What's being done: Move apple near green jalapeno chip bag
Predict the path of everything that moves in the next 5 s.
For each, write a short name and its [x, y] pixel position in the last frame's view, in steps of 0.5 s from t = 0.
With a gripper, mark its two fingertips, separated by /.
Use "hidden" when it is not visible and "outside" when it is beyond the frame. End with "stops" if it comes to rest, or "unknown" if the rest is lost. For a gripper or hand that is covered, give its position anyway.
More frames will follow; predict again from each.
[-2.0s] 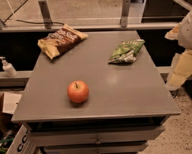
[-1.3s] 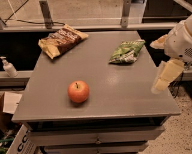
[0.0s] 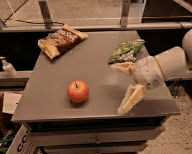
red apple: [78, 92] [78, 92] [78, 92] [78, 92] [78, 92] [76, 94] [80, 92] [90, 89] [106, 86] [122, 84] [137, 71]
robot gripper: [112, 66]/[120, 112] [104, 70]/[113, 117] [97, 74]/[106, 121] [92, 73]/[98, 118] [86, 72]/[90, 115] [75, 80]/[75, 109] [76, 81]/[75, 104] [86, 78]/[84, 100] [103, 76]/[99, 97] [120, 73]/[114, 94] [135, 60]/[128, 80]

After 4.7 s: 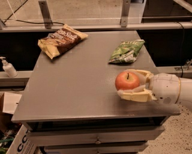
red apple: [127, 83] [142, 66] [150, 58] [152, 54] [149, 52] [147, 54] [144, 56] [144, 56] [143, 56] [144, 56] [145, 57]
robot gripper: [125, 72]/[119, 93] [141, 56]/[133, 75] [150, 49]/[140, 65] [152, 45]/[143, 60] [150, 45]/[140, 58] [148, 47]/[138, 59] [145, 49]/[136, 61] [145, 49]/[135, 61] [144, 49]/[135, 60] [147, 48]/[135, 62] [152, 47]/[135, 67]

